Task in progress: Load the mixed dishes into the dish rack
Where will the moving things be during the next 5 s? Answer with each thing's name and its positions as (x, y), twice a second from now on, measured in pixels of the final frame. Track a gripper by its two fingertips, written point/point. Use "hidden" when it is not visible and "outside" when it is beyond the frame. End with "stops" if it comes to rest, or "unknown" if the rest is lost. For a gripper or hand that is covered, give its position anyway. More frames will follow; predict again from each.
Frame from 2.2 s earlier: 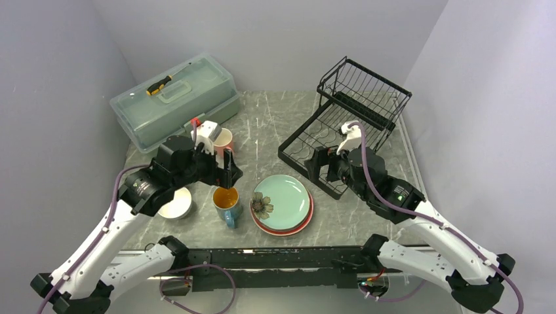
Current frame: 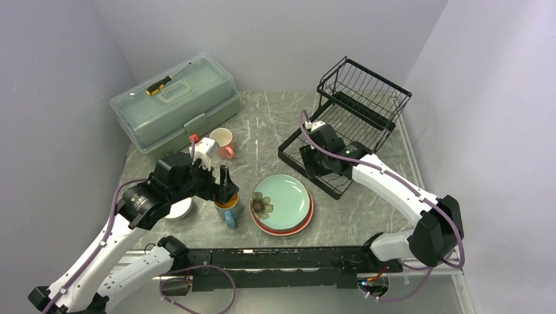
black wire dish rack: (345, 127) (344, 126) (343, 125) (343, 124) (342, 123) (341, 122) (341, 121) (340, 120) stops
robot's right gripper: (309, 172)/(325, 167) (306, 175)/(320, 170) (307, 177)/(317, 173) (309, 177)/(313, 176) (307, 175)/(310, 174) (303, 166)/(306, 166) (296, 151)/(299, 150) (283, 141)/(285, 141) (272, 133)/(277, 134) (268, 125)/(281, 125) (293, 122)/(313, 120)

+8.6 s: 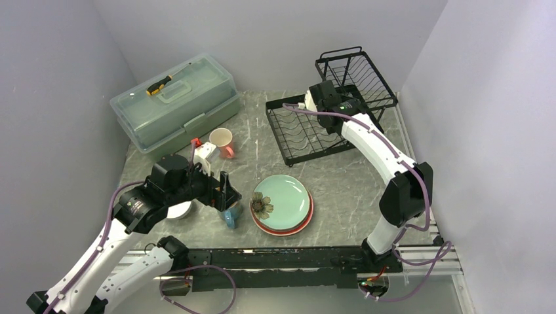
black wire dish rack: (333, 109) (333, 111) (334, 112) (334, 113) (335, 114) (335, 115) (336, 117) (336, 118) stops
robot's right gripper: (354, 115)/(358, 104) (349, 120)/(353, 110) (347, 125)/(354, 118) (345, 128)/(346, 127) (345, 125)/(355, 122) (344, 138)/(359, 136) (314, 162)/(324, 160) (292, 168)/(293, 168) (282, 163)/(282, 163) (278, 154)/(278, 154) (282, 135)/(282, 135)

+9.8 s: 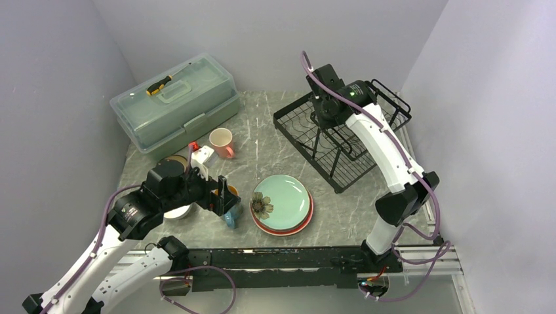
robot's left gripper: (220, 185)/(240, 198) (220, 184)/(240, 196) (220, 184)/(241, 195) (237, 184)/(256, 191) (244, 189)/(262, 192) (248, 190)/(259, 191) (251, 188)/(256, 189) (252, 189)/(256, 190) (255, 190)/(255, 190) (260, 192)/(260, 192) (261, 193)/(261, 193)
robot's right gripper: (326, 126)/(333, 124) (323, 118)/(342, 113) (326, 133)/(347, 127) (328, 173)/(344, 171) (314, 201)/(327, 200) (305, 206)/(318, 205) (303, 206)/(315, 206) (302, 206)/(314, 206) (303, 206)/(315, 205) (306, 208)/(320, 208) (307, 211)/(321, 212)

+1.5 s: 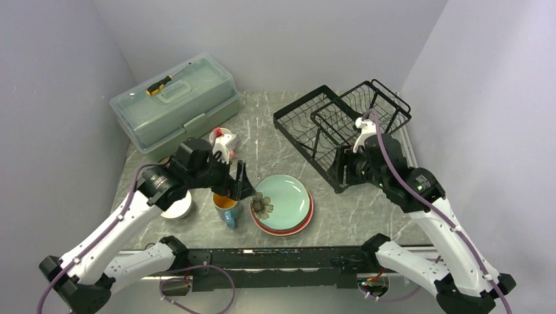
robot's left gripper: (236, 183)/(254, 191) (243, 189)/(262, 192) (248, 190)/(259, 191) (251, 189)/(256, 189) (251, 189)/(256, 190) (255, 190)/(255, 190) (260, 192)/(260, 192) stops
robot's right gripper: (328, 171)/(345, 169) (315, 200)/(328, 199) (305, 206)/(318, 205) (303, 206)/(315, 206) (302, 206)/(314, 206) (303, 206)/(315, 205) (306, 208)/(320, 208) (307, 210)/(321, 211) (304, 210)/(317, 211) (302, 214)/(314, 215) (301, 215)/(312, 216)

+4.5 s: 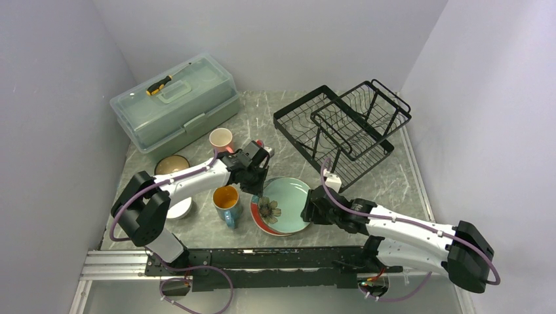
robot's left gripper: (262, 195)/(262, 195) (261, 196)/(262, 196) (262, 200)/(262, 200) (270, 203)/(270, 203) (275, 204)/(275, 204) (258, 190)/(268, 193) (251, 187)/(258, 189) (254, 194)/(259, 195) (257, 196)/(258, 197) (261, 196)/(262, 197) (264, 196)/(264, 196)

